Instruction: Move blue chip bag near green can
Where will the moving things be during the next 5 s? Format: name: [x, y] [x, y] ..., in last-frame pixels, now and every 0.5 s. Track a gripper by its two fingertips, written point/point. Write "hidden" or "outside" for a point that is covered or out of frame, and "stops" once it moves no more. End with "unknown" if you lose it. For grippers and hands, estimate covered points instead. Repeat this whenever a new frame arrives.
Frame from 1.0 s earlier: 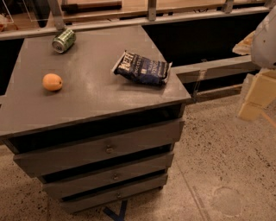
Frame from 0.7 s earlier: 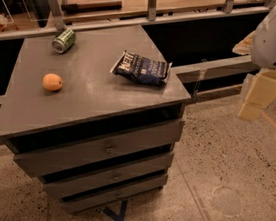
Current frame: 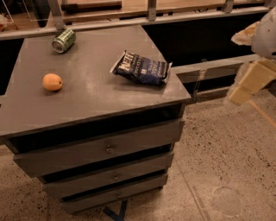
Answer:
blue chip bag: [141, 69] [141, 69] [141, 69] [141, 69] [141, 69] [141, 69] [141, 69] [139, 70] [138, 71] [134, 63] [130, 52]
robot gripper: [231, 104]/[232, 39] [215, 99]/[222, 40] [199, 95]/[213, 41] [183, 90]/[201, 42] [164, 86]/[184, 43] [149, 83]/[168, 45] [139, 80]/[154, 50] [139, 81]/[145, 62] [138, 83]/[142, 65] [134, 65]/[137, 58] [129, 51]/[132, 46]

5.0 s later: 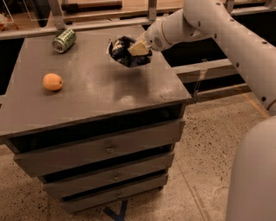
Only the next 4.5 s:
blue chip bag: [130, 52] [120, 44] [109, 33] [100, 32] [89, 34] [86, 34] [84, 35] [85, 36] [87, 41] [87, 40]
robot gripper: [129, 51]/[132, 46] [119, 43]/[121, 39] [108, 32]/[111, 27] [99, 30]/[101, 26] [88, 32]/[91, 28] [85, 33]/[88, 28] [83, 33]/[86, 28] [84, 34]/[87, 29] [85, 38]/[89, 29] [89, 40]/[97, 25]

